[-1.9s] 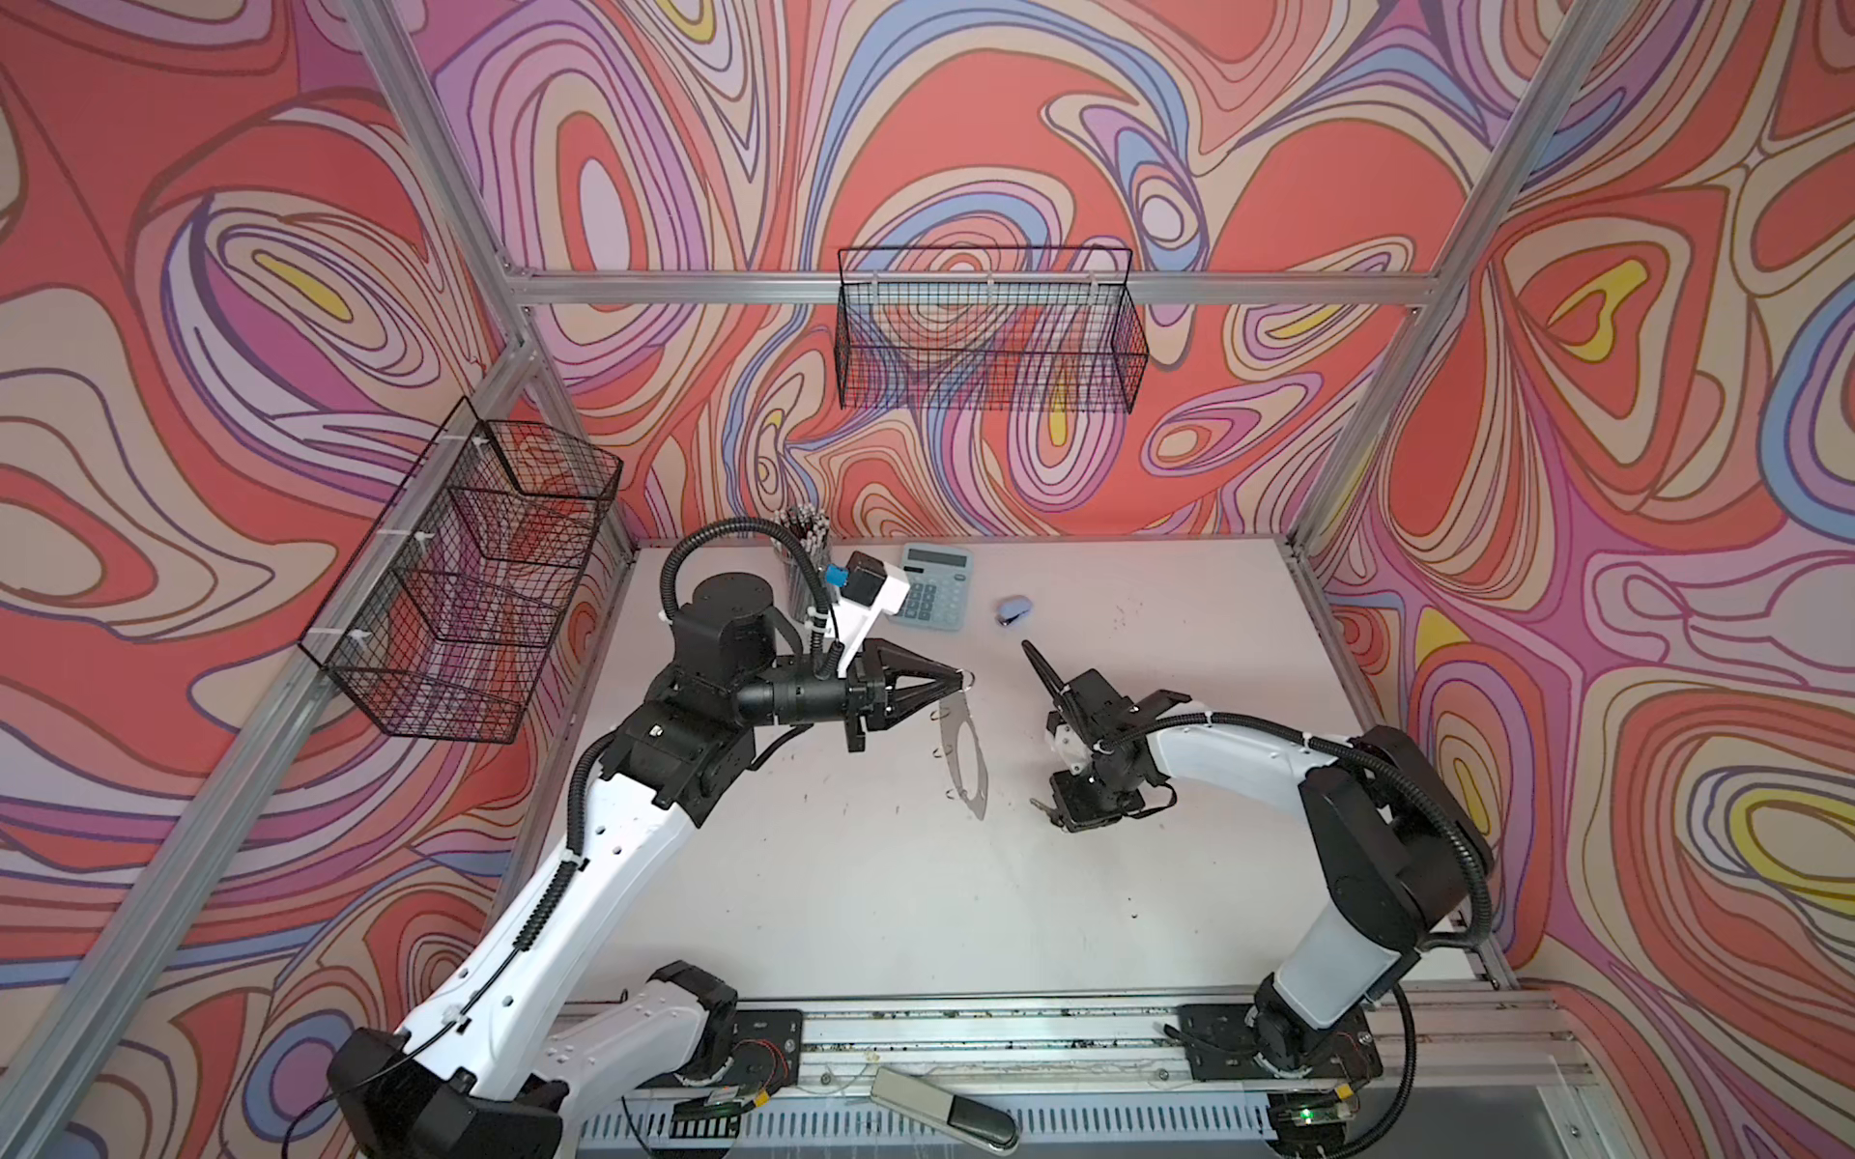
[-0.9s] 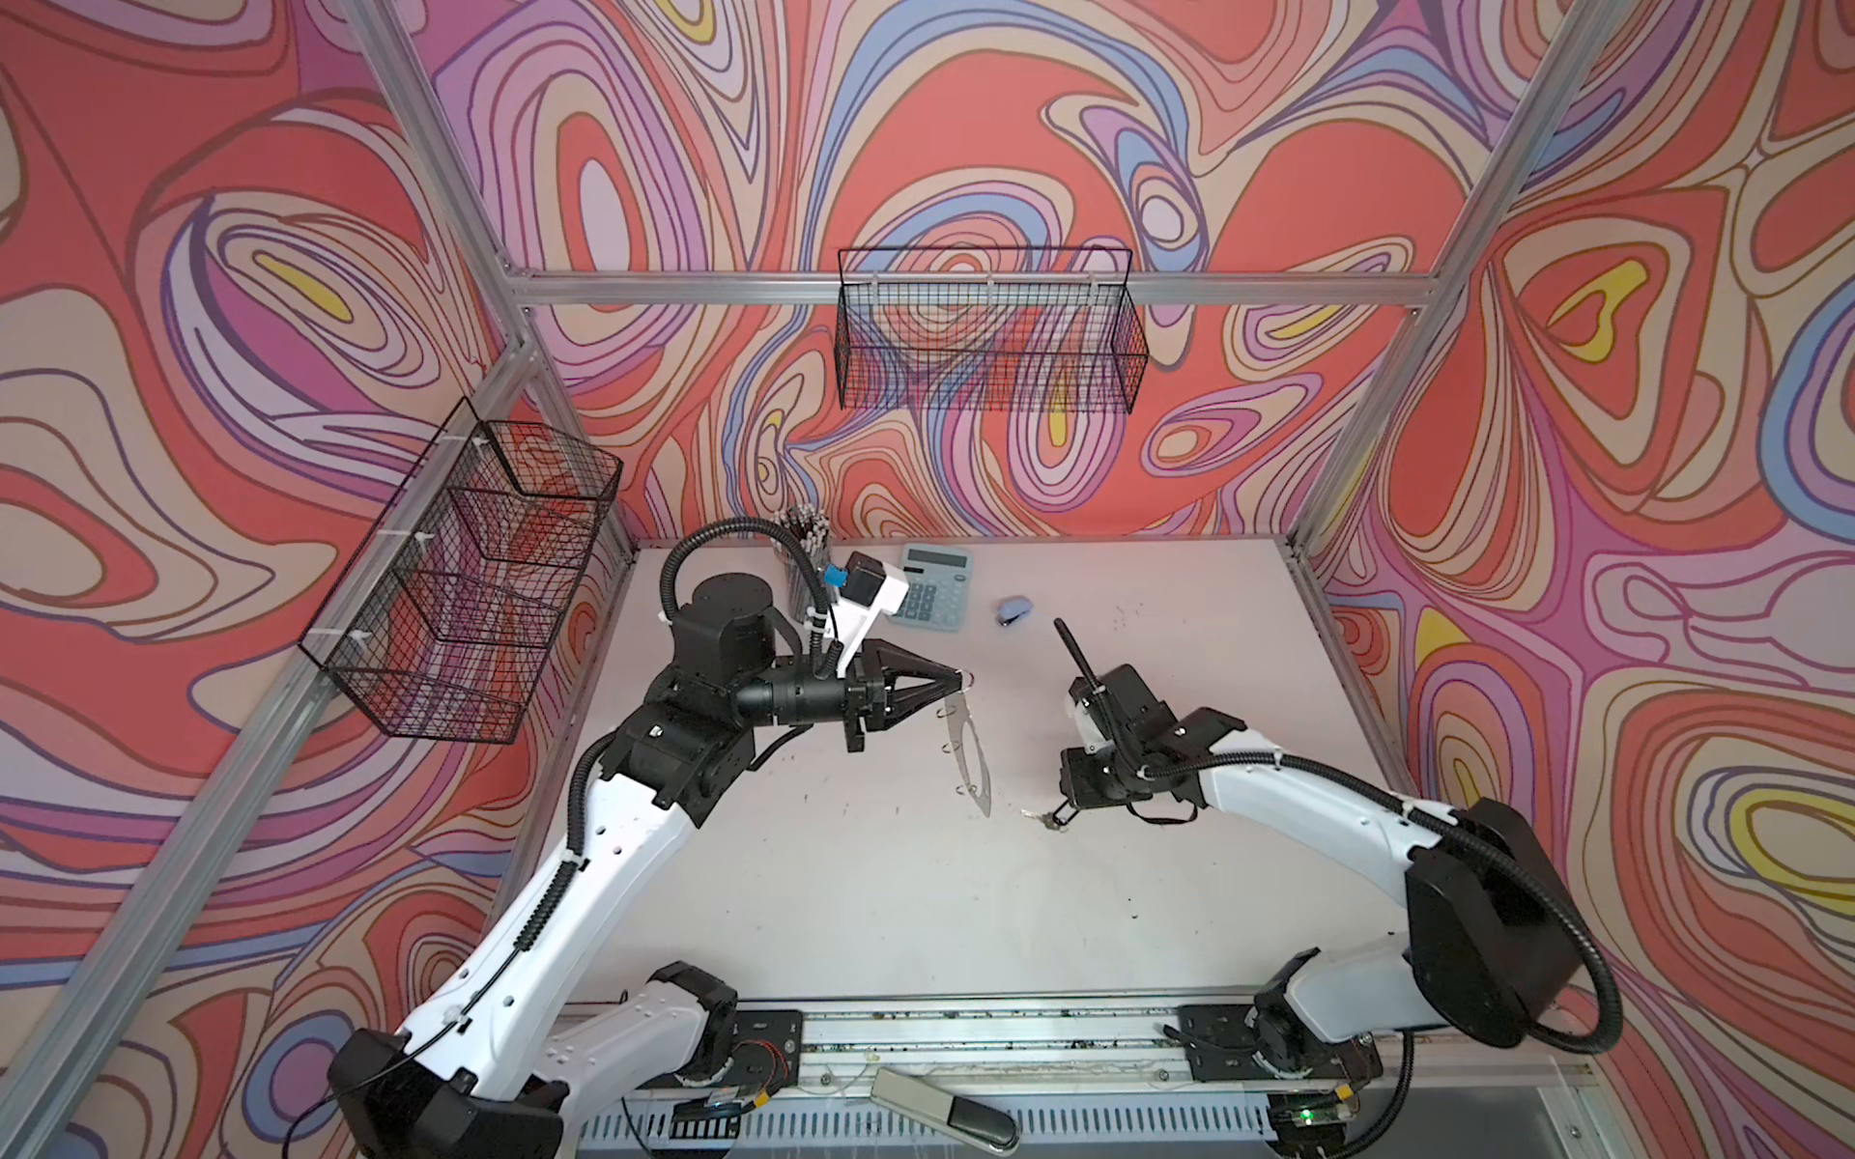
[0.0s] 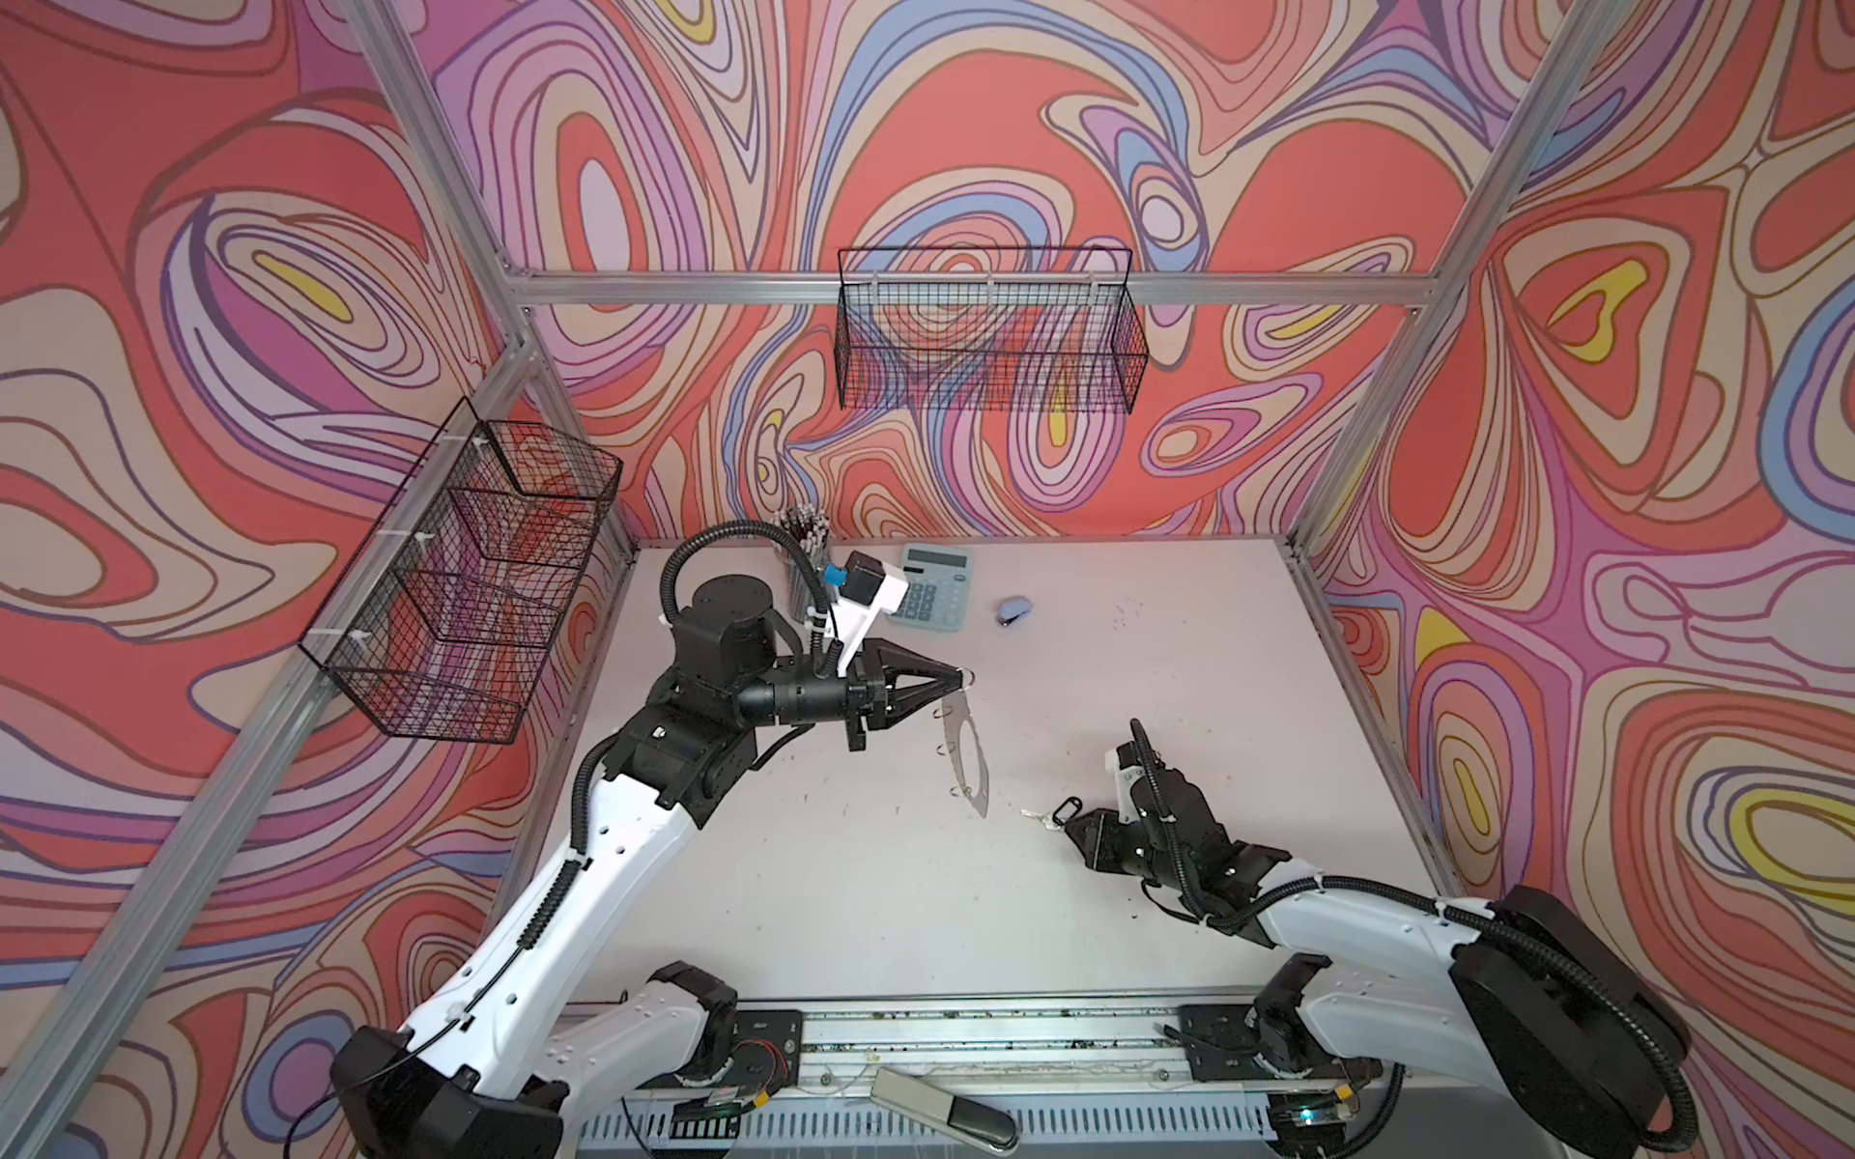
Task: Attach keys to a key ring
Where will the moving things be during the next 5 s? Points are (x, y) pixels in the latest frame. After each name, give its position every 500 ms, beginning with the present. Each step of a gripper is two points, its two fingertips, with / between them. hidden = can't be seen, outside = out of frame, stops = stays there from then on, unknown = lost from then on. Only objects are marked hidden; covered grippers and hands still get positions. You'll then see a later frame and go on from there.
flat metal key ring holder: (965, 753) (968, 750) (959, 760) (945, 788) stops
robot's left gripper: (959, 678)/(959, 678) (959, 678)/(959, 678) (952, 681)/(952, 681) (935, 716)/(935, 716) stops
robot's right gripper: (1067, 826)/(1074, 828) (1048, 789)/(1059, 789) (1045, 773)/(1057, 770) (1054, 806)/(1064, 803) (1060, 821)/(1069, 819) (1061, 825)/(1070, 823) (1060, 830)/(1068, 829) (1058, 836)/(1067, 835) (1061, 846)/(1072, 845) (1062, 839)/(1074, 837) (1069, 859)/(1082, 858)

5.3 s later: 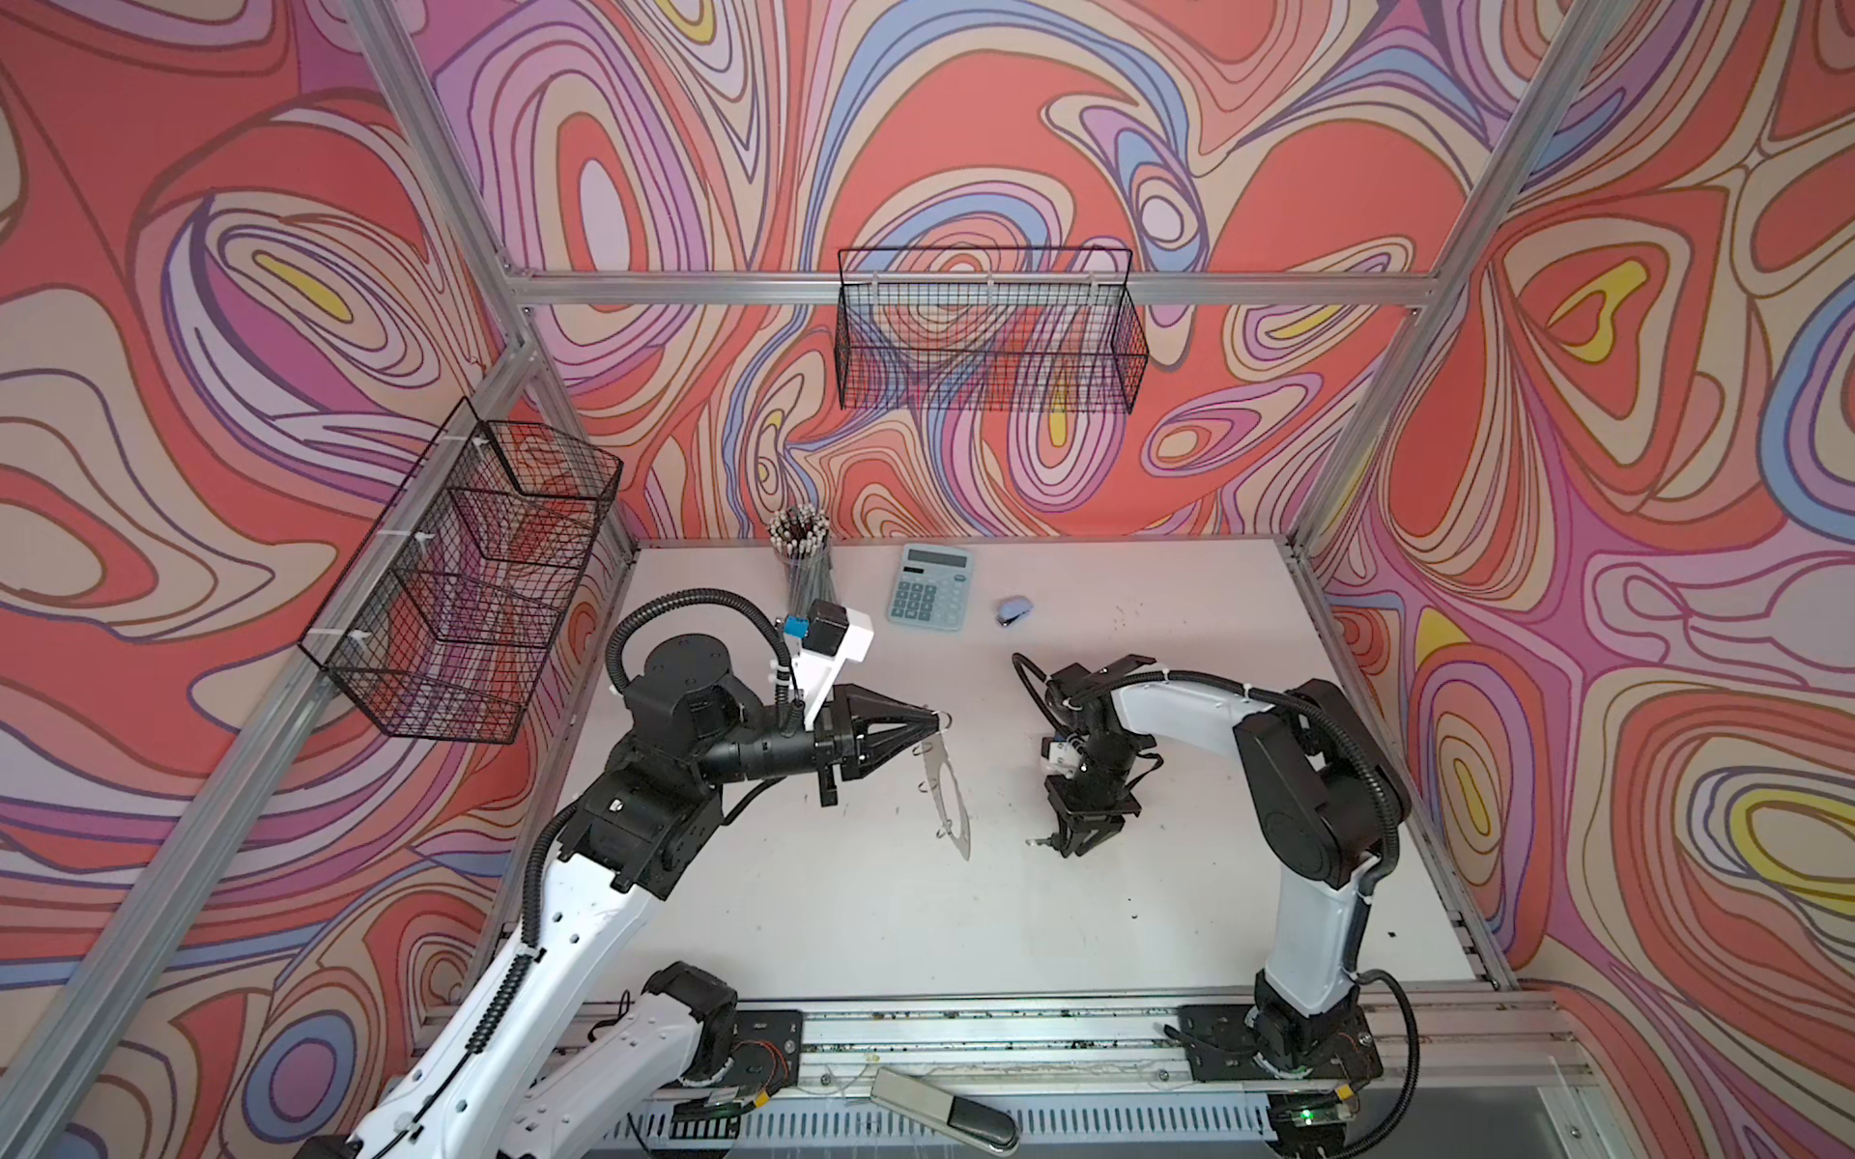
flat metal key ring holder: (945, 794) (947, 794) (946, 794) (941, 772) (936, 743) (931, 742) (927, 746) (932, 750) stops
key with black tag: (1058, 837) (1053, 832) (1049, 785) (1032, 714) (1009, 653) (1019, 678) (1058, 772) (1062, 823) (1034, 813) stops
robot's left gripper: (935, 721)/(935, 721) (935, 721)/(935, 721) (935, 721)/(935, 721) (930, 701)/(930, 701) (920, 674)/(920, 674) (917, 668)/(917, 668) (911, 678)/(911, 678) stops
robot's right gripper: (1064, 855)/(1076, 854) (1062, 845)/(1065, 845) (1065, 811)/(1066, 811) (1037, 694)/(1037, 694) (1014, 629)/(1014, 628) (1005, 644)/(1005, 643) (1069, 772)/(1069, 772) (1065, 825)/(1065, 825) (1039, 790)/(1039, 790) (1028, 780)/(1040, 780) (1010, 738)/(1021, 736)

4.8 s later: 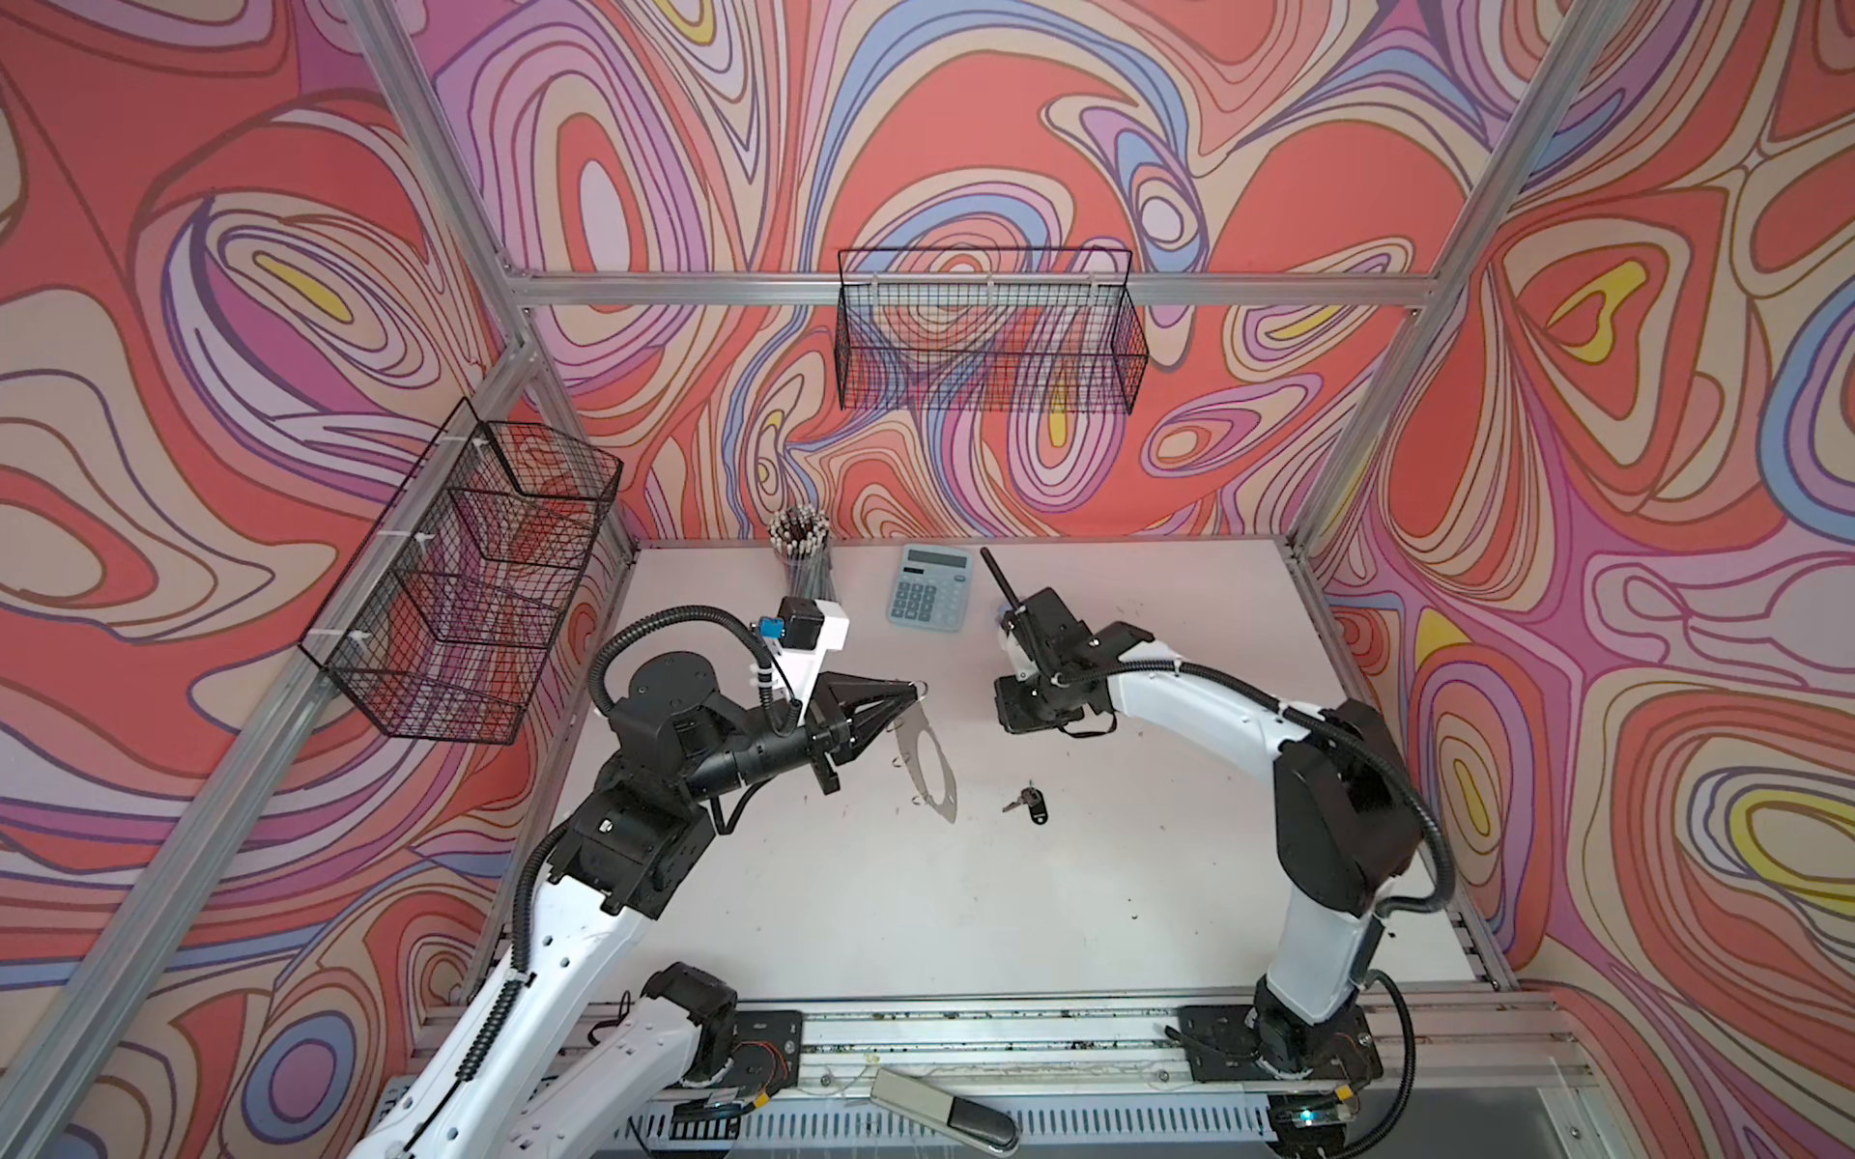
key with black tag: (1029, 803) (1029, 803) (1031, 800) (1035, 794) (1022, 786) (1019, 771) (1018, 757) stops
robot's right gripper: (1002, 718)/(1019, 716) (1025, 771)/(1032, 769) (1031, 784)/(1032, 783) (1037, 775)/(1038, 775) (1020, 762)/(1021, 762) (1018, 746)/(1018, 745) (1003, 728)/(1018, 726) (980, 663)/(993, 661) (1002, 729)/(1014, 727) stops

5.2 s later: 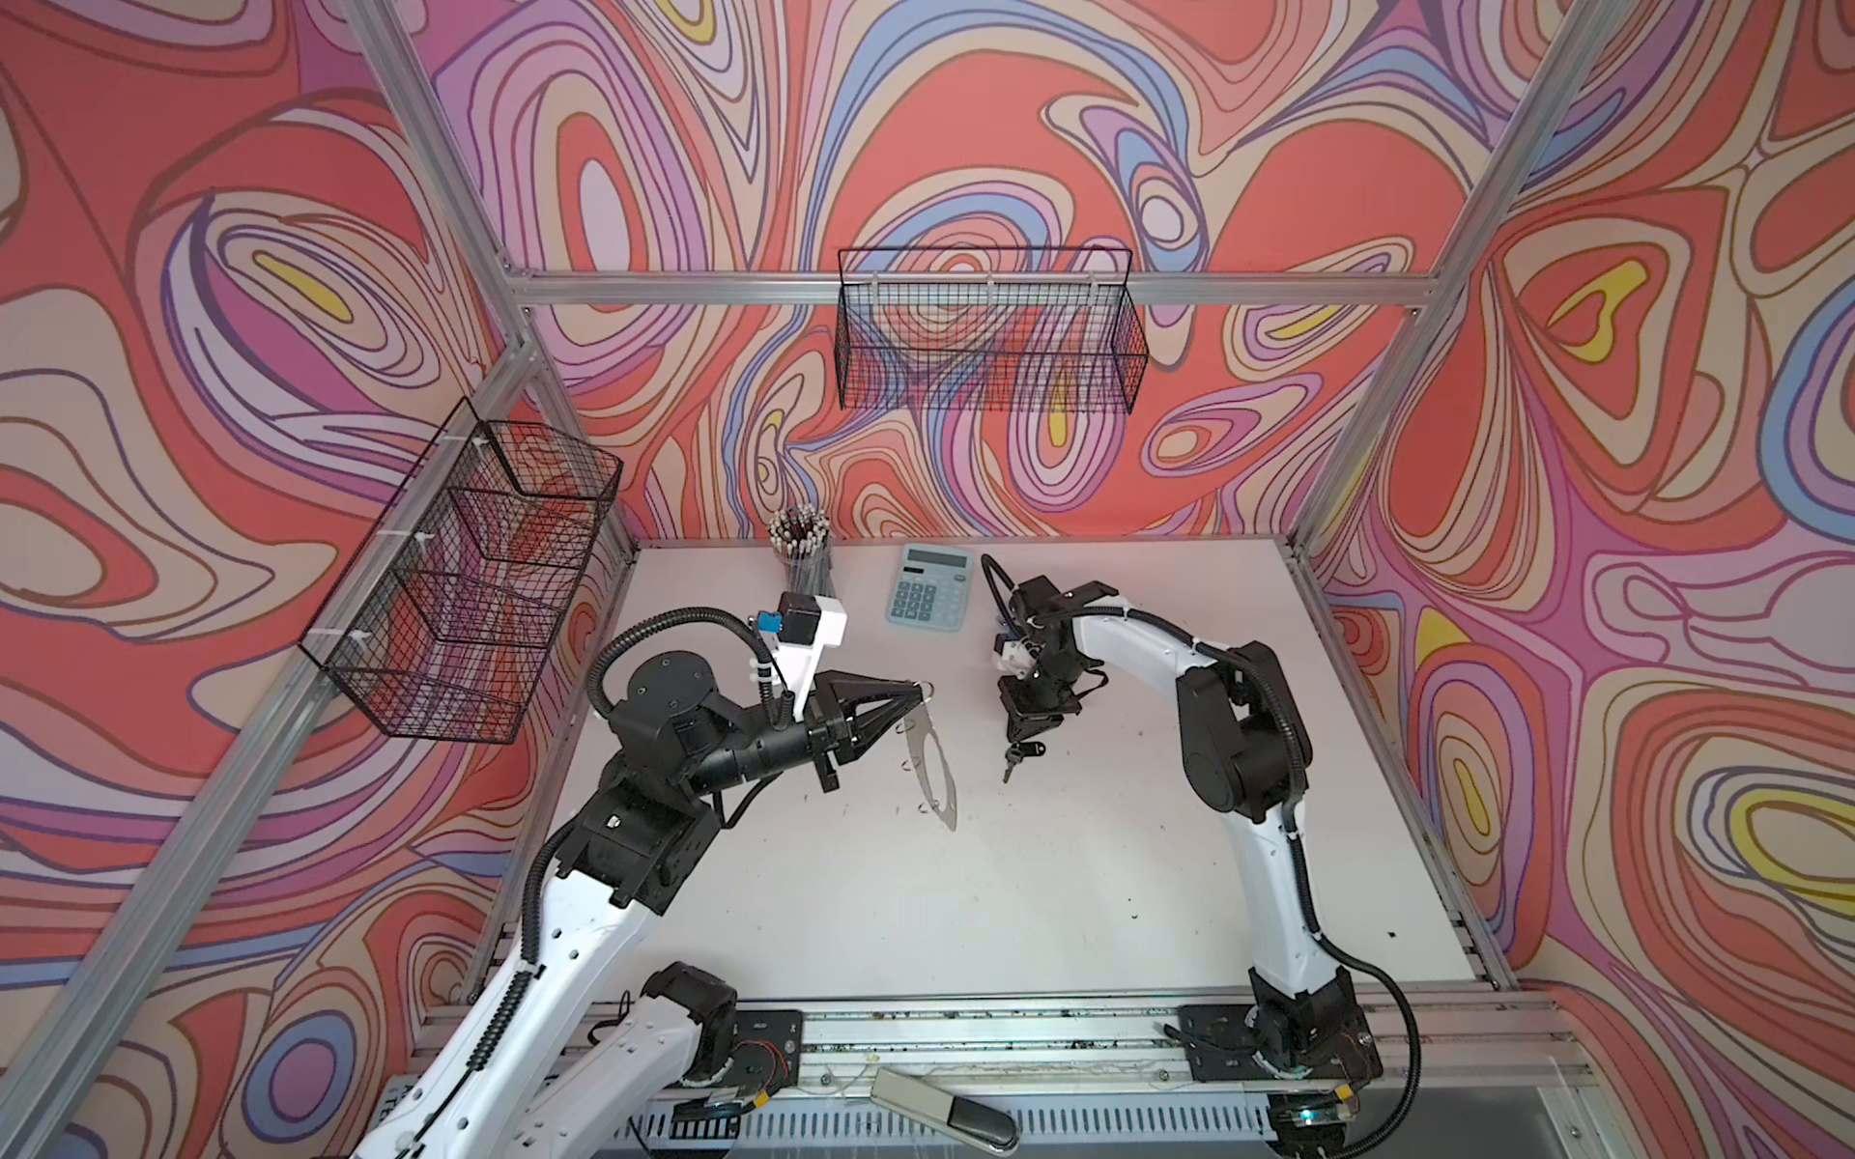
key with black tag: (1020, 753) (1023, 756) (1017, 756) (998, 754) (991, 748) (991, 745) (991, 745) (991, 745) (991, 745) (989, 745) (991, 712)
robot's right gripper: (1011, 738)/(1016, 738) (1013, 740)/(1014, 740) (1015, 743)/(1015, 743) (994, 725)/(995, 725) (986, 727)/(987, 727) (975, 718)/(986, 716) (973, 668)/(987, 666) (969, 719)/(984, 716) (967, 738)/(979, 733) (980, 735)/(981, 735) (991, 704)/(991, 704)

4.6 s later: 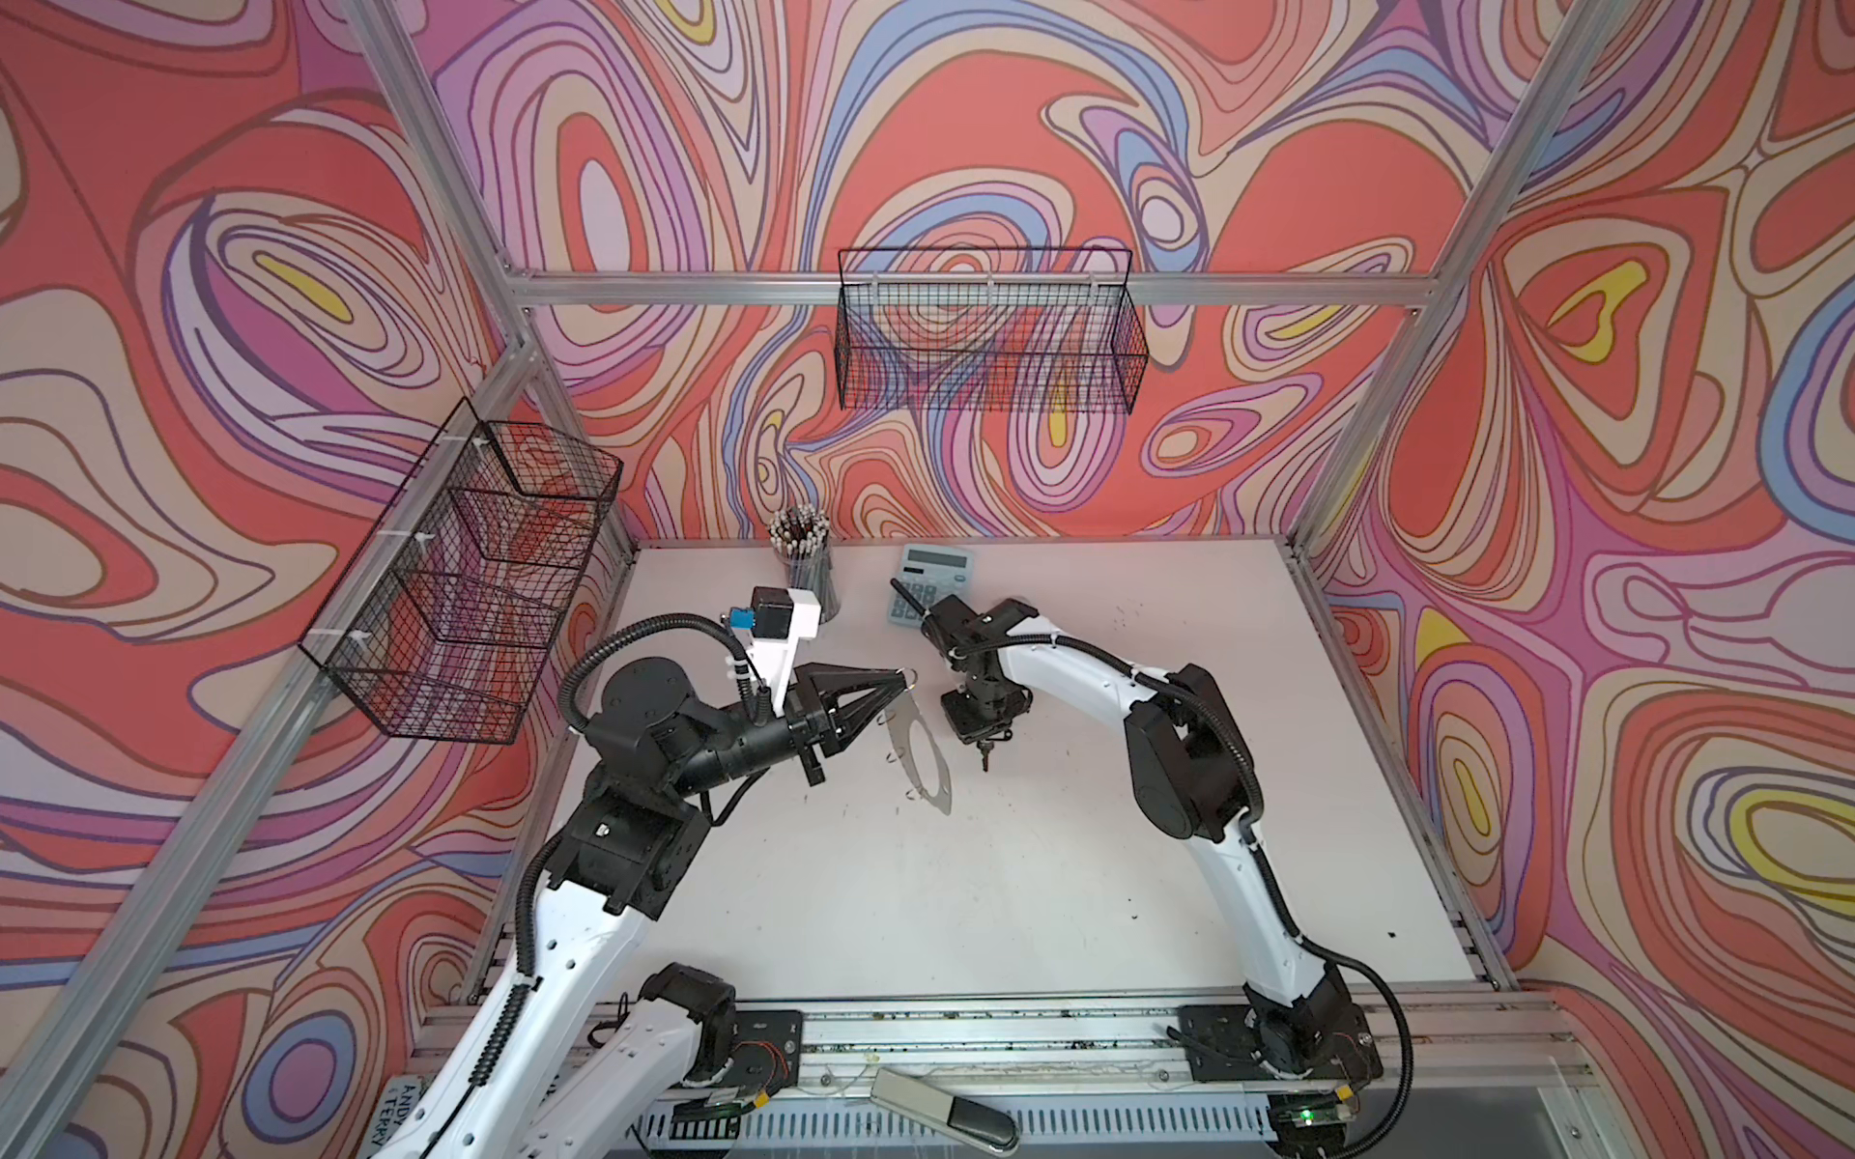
key with black tag: (988, 745) (991, 704) (1010, 770) (1024, 800) (1029, 803) (1029, 803) (1029, 803) (1029, 803) (1027, 752) (1015, 683) (999, 648)
robot's right gripper: (980, 734)/(981, 734) (992, 683)/(993, 683) (986, 741)/(987, 741) (1016, 788)/(1016, 788) (1017, 786)/(1021, 784) (1018, 790)/(1020, 789) (1018, 790)/(1019, 790) (1019, 789)/(1019, 789) (1016, 754)/(1016, 754) (1021, 672)/(1022, 671) (1011, 628)/(1012, 627)

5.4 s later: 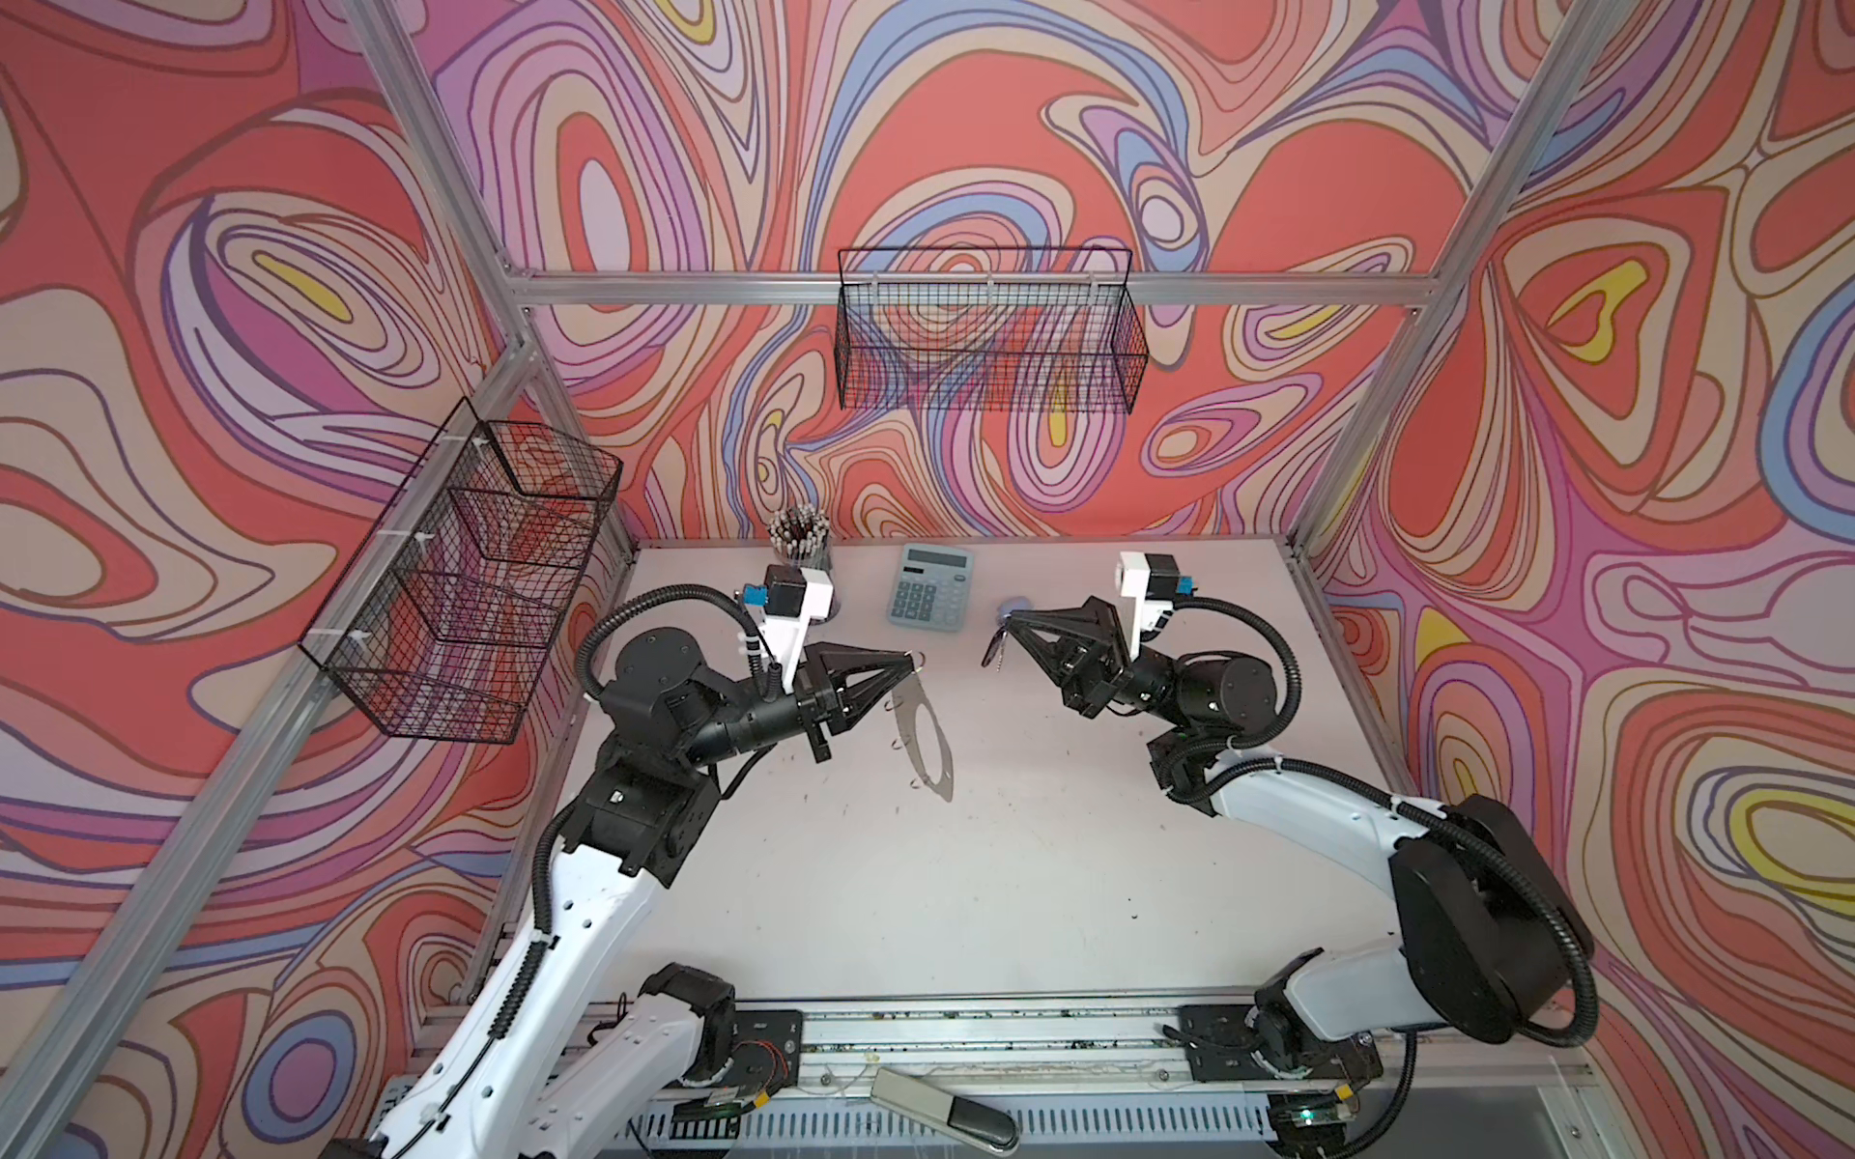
flat metal key ring holder: (922, 733) (942, 732) (956, 740) (962, 750) (950, 763) (962, 782) stops
key with black tag: (994, 643) (1005, 658) (997, 677) (987, 695) (981, 711) (974, 730) stops
robot's left gripper: (909, 661)/(909, 661) (928, 660)/(928, 660) (958, 677)/(959, 677) (958, 683)/(958, 683) (952, 698)/(952, 698) (958, 720)/(958, 720) stops
robot's right gripper: (1011, 619)/(1011, 618) (1014, 641)/(1014, 640) (1008, 641)/(1008, 640) (990, 676)/(990, 675) (982, 694)/(982, 693) (978, 709)/(978, 708) (981, 717)/(981, 716) stops

